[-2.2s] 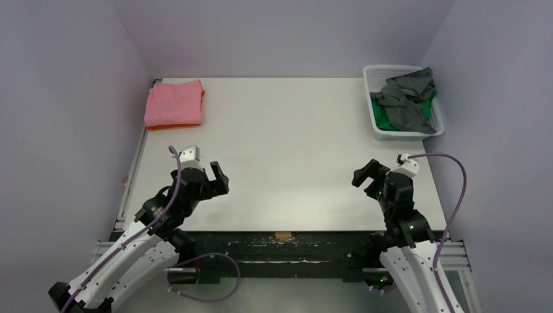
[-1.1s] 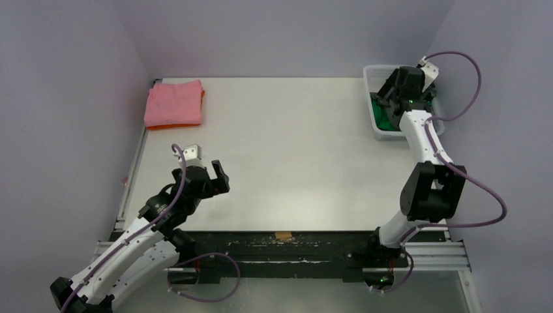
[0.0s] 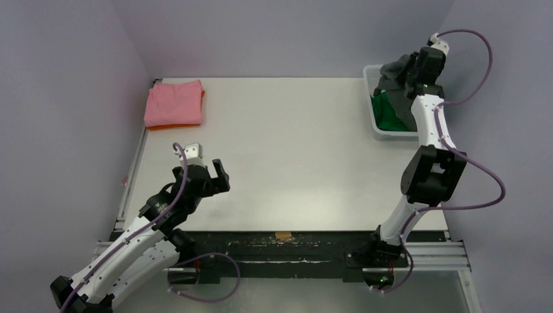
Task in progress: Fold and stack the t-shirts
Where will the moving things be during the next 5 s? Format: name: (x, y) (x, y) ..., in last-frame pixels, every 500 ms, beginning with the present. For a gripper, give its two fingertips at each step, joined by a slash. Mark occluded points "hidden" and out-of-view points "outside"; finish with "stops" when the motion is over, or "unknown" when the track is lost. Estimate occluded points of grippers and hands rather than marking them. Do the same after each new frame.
dark grey t-shirt: (404, 89) (416, 54) (406, 79) (394, 113) (394, 113) (395, 109) (400, 89) (349, 85) (293, 117) (301, 159) (300, 159)
robot's left gripper: (202, 180)/(227, 175) (200, 181)/(225, 176) (199, 182)/(225, 177) (200, 184)/(226, 179) (201, 183)/(226, 179) (201, 183)/(226, 178) (200, 182)/(225, 177) (198, 182)/(223, 176) (195, 186)/(219, 179) (212, 192)/(236, 186) (232, 183)/(253, 179)
robot's right gripper: (401, 72)/(404, 73) (423, 28)/(427, 30) (403, 60)/(406, 61) (388, 91)/(410, 102) (399, 83)/(422, 93) (392, 117)/(392, 117) (417, 56)/(417, 56) (362, 14)/(362, 14) (315, 85)/(315, 85) (344, 152)/(367, 160) (333, 186)/(355, 193)

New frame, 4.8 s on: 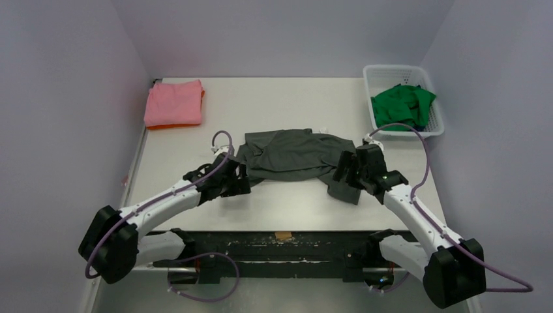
dark grey t-shirt: (301, 159) (299, 158) (284, 155) (266, 153) (275, 130) (277, 83) (286, 121) (303, 146) (303, 146) (302, 149) (296, 166)
robot's left gripper: (226, 190)/(248, 187) (254, 177)/(254, 177) (243, 164)/(243, 164) (198, 132)/(198, 132) (189, 87)/(189, 87) (191, 43)/(191, 43) (212, 147)/(218, 145) (210, 177)/(229, 171) (261, 172)/(282, 168) (255, 178)/(275, 172) (224, 192)/(246, 184)
robot's right gripper: (335, 174)/(357, 181) (327, 190)/(347, 195) (339, 181)/(339, 181) (358, 127)/(358, 127) (351, 75)/(351, 75) (358, 36)/(358, 36) (339, 161)/(341, 161) (342, 169)/(366, 174) (336, 169)/(359, 175) (318, 191)/(340, 194) (293, 227)/(315, 223)

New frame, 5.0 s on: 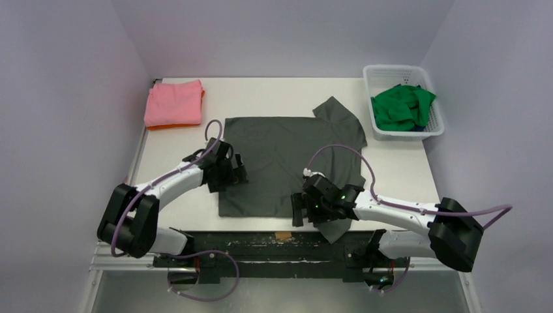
robot's left gripper: (226, 189)/(247, 181) (209, 200)/(233, 191) (221, 169)/(243, 161) (222, 168)/(244, 160) (226, 170)/(248, 162) (232, 157)/(252, 148) (210, 171)/(232, 160) (207, 220)/(221, 209) (224, 207)/(224, 207) (217, 209)/(217, 209) (216, 210)/(216, 210)
robot's right gripper: (293, 224)/(315, 220) (295, 193)/(319, 190) (319, 97)/(337, 100) (320, 108)/(331, 108) (332, 104)/(333, 104) (330, 95)/(339, 96) (337, 85)/(361, 89) (314, 174)/(338, 175) (320, 199)/(343, 198) (327, 240)/(342, 236) (334, 234)/(334, 234)

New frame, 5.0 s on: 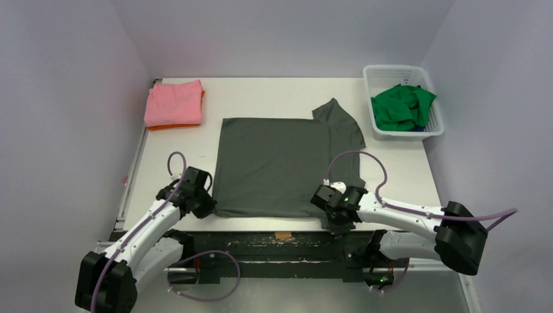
dark grey t-shirt: (293, 165) (291, 163) (292, 153) stops
robot's left gripper: (215, 210)/(215, 210) (217, 199)/(217, 199) (219, 173)/(219, 173) (217, 165)/(223, 159) (208, 161)/(228, 146) (228, 177)/(247, 165) stops
robot's right gripper: (336, 233)/(336, 233) (333, 214)/(333, 214) (338, 184)/(338, 184) (335, 156)/(340, 156) (345, 145)/(357, 145) (342, 187)/(352, 188) (364, 177)/(364, 177) (369, 176)/(378, 173) (357, 163)/(371, 164) (353, 191)/(357, 193) (355, 182)/(359, 185)

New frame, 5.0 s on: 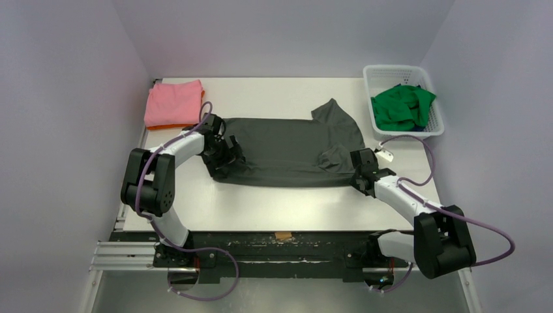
dark grey t-shirt: (293, 150) (292, 147) (292, 146) (295, 150) (295, 151) (294, 153) (294, 163) (293, 177) (292, 182) stops
robot's left gripper: (226, 176)/(246, 164) (227, 176)/(246, 164) (227, 176)/(246, 164) (227, 176)/(246, 164) (224, 177)/(244, 165) (228, 171)/(248, 161) (223, 189)/(245, 180) (223, 212)/(247, 204) (220, 199)/(245, 190) (208, 158)/(226, 147) (213, 156)/(221, 152)
robot's right gripper: (356, 182)/(360, 185) (365, 168)/(365, 168) (380, 168)/(380, 168) (379, 176)/(402, 166) (361, 138)/(387, 146) (319, 164)/(340, 169) (319, 176)/(340, 181) (322, 194)/(344, 196) (319, 171)/(342, 175) (317, 126)/(337, 131) (309, 120)/(328, 124)

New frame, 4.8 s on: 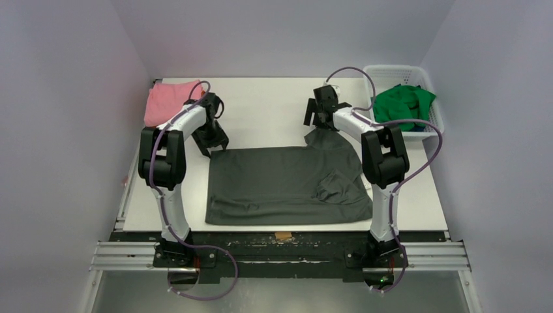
dark grey t-shirt: (292, 183) (292, 183) (292, 183) (292, 183) (294, 169) (296, 166) (297, 168) (298, 173) (296, 176) stops
robot's left gripper: (212, 157)/(223, 151) (217, 156)/(217, 156) (217, 157)/(217, 157) (216, 156)/(216, 156) (218, 141)/(218, 141) (218, 141)/(218, 141) (221, 156)/(221, 156) (217, 169)/(217, 169) (214, 181)/(217, 180) (206, 179)/(229, 167) (224, 180)/(246, 171)
robot's right gripper: (310, 122)/(329, 126) (310, 120)/(328, 123) (309, 119)/(324, 121) (323, 127)/(324, 127) (329, 107)/(329, 107) (330, 106)/(330, 106) (333, 122)/(333, 122) (349, 136)/(349, 136) (352, 166)/(354, 166) (335, 163)/(355, 170) (304, 167)/(323, 168)

